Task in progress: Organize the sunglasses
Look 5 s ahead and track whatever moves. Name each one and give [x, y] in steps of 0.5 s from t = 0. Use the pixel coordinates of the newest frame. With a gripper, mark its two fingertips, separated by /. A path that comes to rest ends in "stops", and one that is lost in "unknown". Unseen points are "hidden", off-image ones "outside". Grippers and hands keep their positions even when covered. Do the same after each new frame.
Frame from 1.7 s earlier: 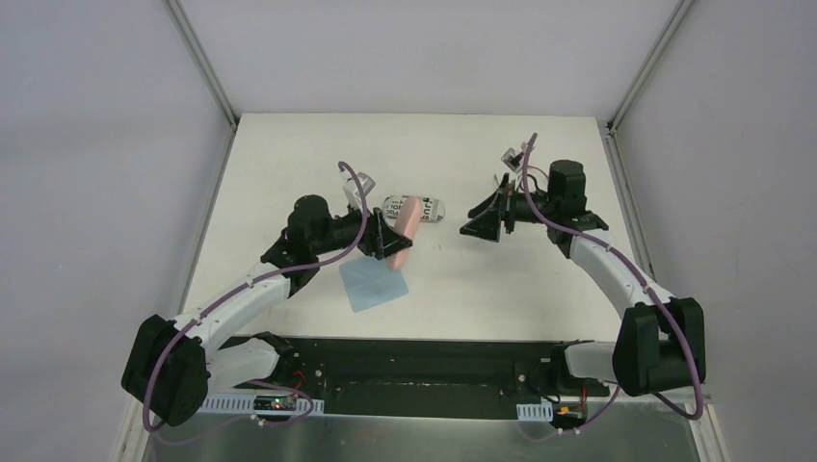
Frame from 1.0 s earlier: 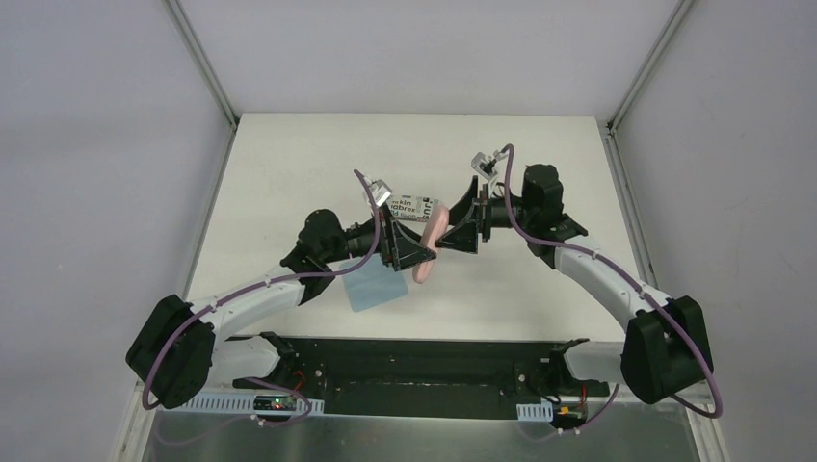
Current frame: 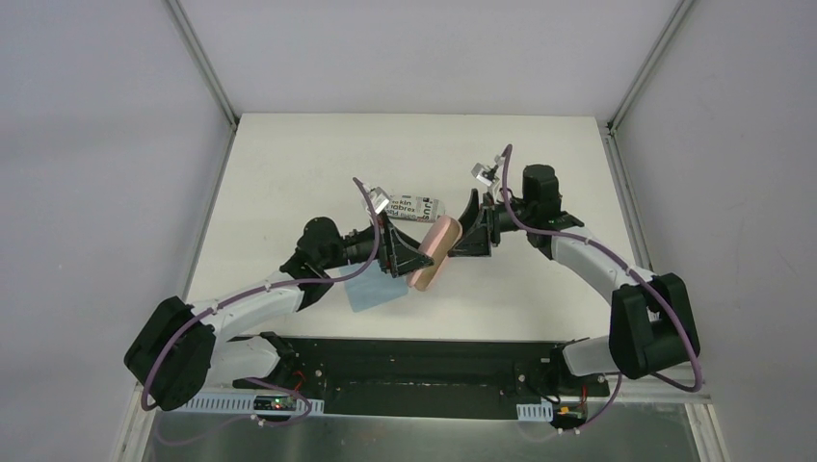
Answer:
pink glasses case: [435, 253] [434, 254] [429, 255] [423, 248] [418, 238] stops
robot's left gripper: [427, 249]/[433, 260] [423, 250]/[431, 260] [422, 250]/[429, 260] [414, 243]/[423, 251] [412, 234]/[422, 238] stops
robot's right gripper: [448, 251]/[445, 238] [449, 253]/[448, 240] [454, 247]/[456, 235] [451, 241]/[458, 219] [423, 228]/[438, 215] [443, 217]/[460, 212] [444, 219]/[461, 206] [417, 237]/[433, 222] [433, 225]/[449, 217] [437, 226]/[452, 218] [449, 222]/[465, 214]

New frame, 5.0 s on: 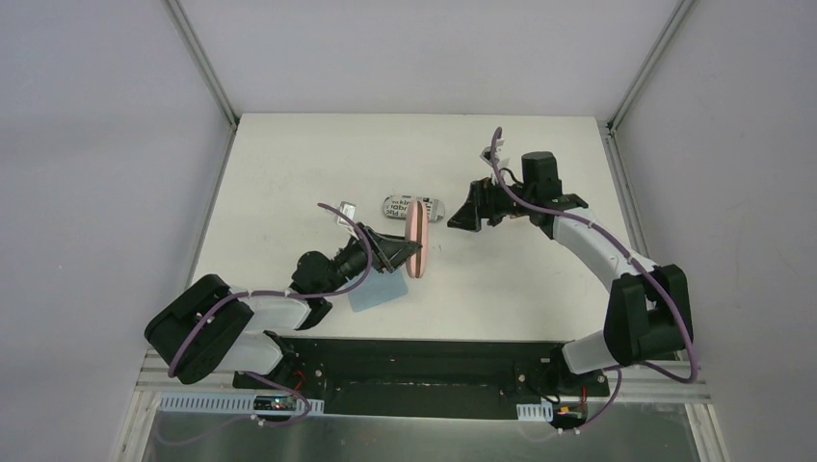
pink glasses case: [416, 240] [416, 241] [417, 240] [424, 240] [424, 241] [431, 250] [437, 248] [441, 246] [453, 229] [429, 258] [432, 235]
robot's left gripper: [411, 237]/[419, 241] [412, 239]/[420, 242] [410, 239]/[419, 242] [412, 238]/[420, 241] [407, 240]/[415, 241] [420, 250]/[429, 250] [426, 247]/[435, 248] [429, 249]/[438, 249] [400, 246]/[416, 248] [322, 227]/[354, 223] [295, 235]/[327, 228]
robot's right gripper: [448, 223]/[463, 214] [425, 236]/[437, 219] [418, 234]/[433, 223] [442, 223]/[462, 221] [455, 216]/[472, 203] [429, 240]/[436, 233] [425, 241]/[427, 239] [428, 243]/[428, 243] [435, 231]/[435, 230] [419, 270]/[419, 269] [425, 255]/[425, 255]

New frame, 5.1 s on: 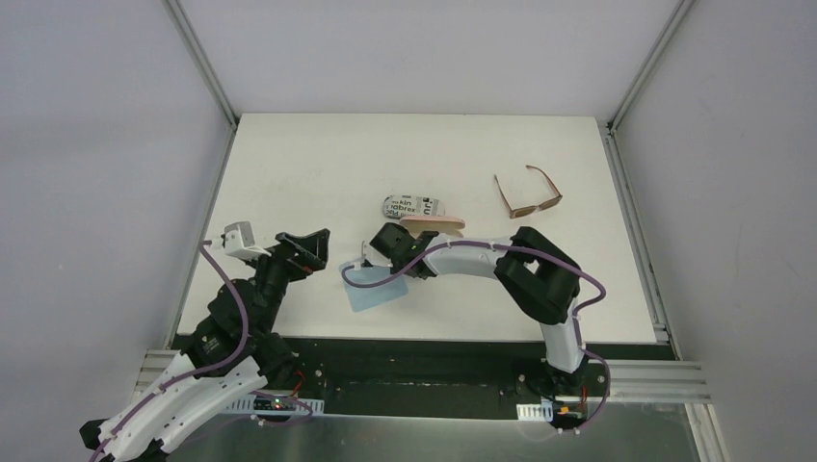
robot's left gripper: [294, 236]/[325, 228] [294, 239]/[325, 231] [302, 237]/[338, 231] [327, 245]/[352, 247] [332, 258]/[345, 258] [335, 262]/[343, 262] [337, 265]/[343, 265] stops
robot's right gripper: [425, 252]/[425, 251] [424, 252]/[424, 243] [427, 232]/[430, 218] [458, 240]/[465, 230] [452, 243]/[458, 233] [452, 244]/[458, 235] [453, 244]/[458, 235] [453, 244]/[458, 235] [452, 245]/[457, 235] [421, 244]/[421, 232] [382, 243]/[380, 234]

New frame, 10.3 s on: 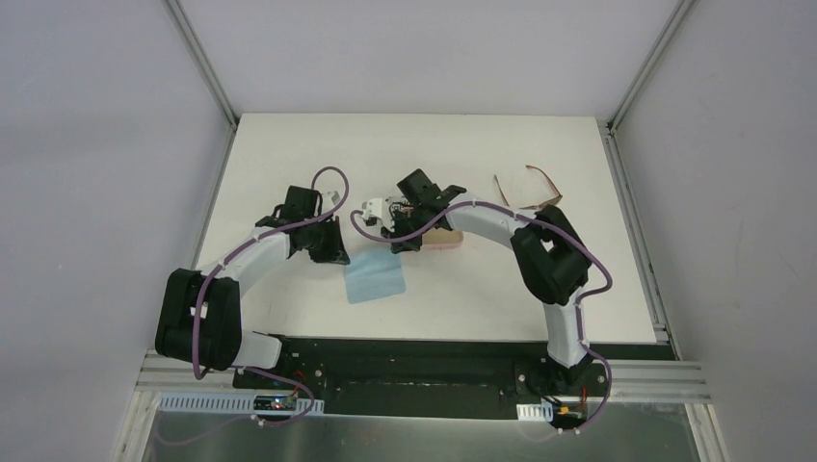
robot's left gripper: [349, 259]/[350, 259] [348, 262]/[349, 262] [350, 265]/[350, 265] [350, 269]/[350, 269] [352, 279]/[352, 278] [351, 279]/[351, 279] [352, 282]/[353, 282] [352, 284]/[353, 284] [352, 285]/[352, 285] [345, 281]/[357, 281] [337, 262]/[355, 262]
robot's right gripper: [393, 252]/[393, 251] [392, 260]/[392, 260] [393, 264]/[393, 264] [395, 270]/[395, 270] [396, 274]/[396, 274] [396, 279]/[396, 279] [397, 281]/[397, 281] [396, 284]/[396, 284] [397, 286]/[397, 286] [399, 290]/[398, 286] [401, 270]/[401, 261]

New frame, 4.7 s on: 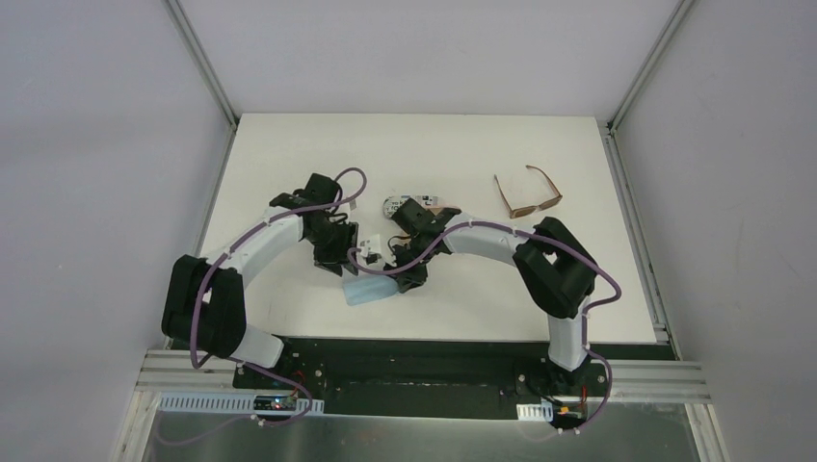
light blue cloth: [374, 288] [374, 288] [374, 288] [374, 288] [377, 286] [383, 281] [386, 280] [386, 280] [386, 280] [386, 279] [391, 273]
robot's left gripper: [344, 271]/[358, 271] [338, 262]/[355, 261] [337, 266]/[355, 264] [338, 264]/[355, 262] [338, 265]/[355, 263] [344, 264]/[360, 263] [353, 266]/[364, 266] [354, 268]/[362, 268] [357, 269]/[360, 269] [360, 269]/[360, 269] [366, 254]/[367, 254]
robot's right gripper: [401, 291]/[400, 286] [399, 269]/[399, 258] [397, 277]/[397, 266] [396, 271]/[396, 265] [397, 271]/[397, 271] [408, 264]/[408, 264] [409, 264]/[409, 264] [409, 264]/[409, 264] stops

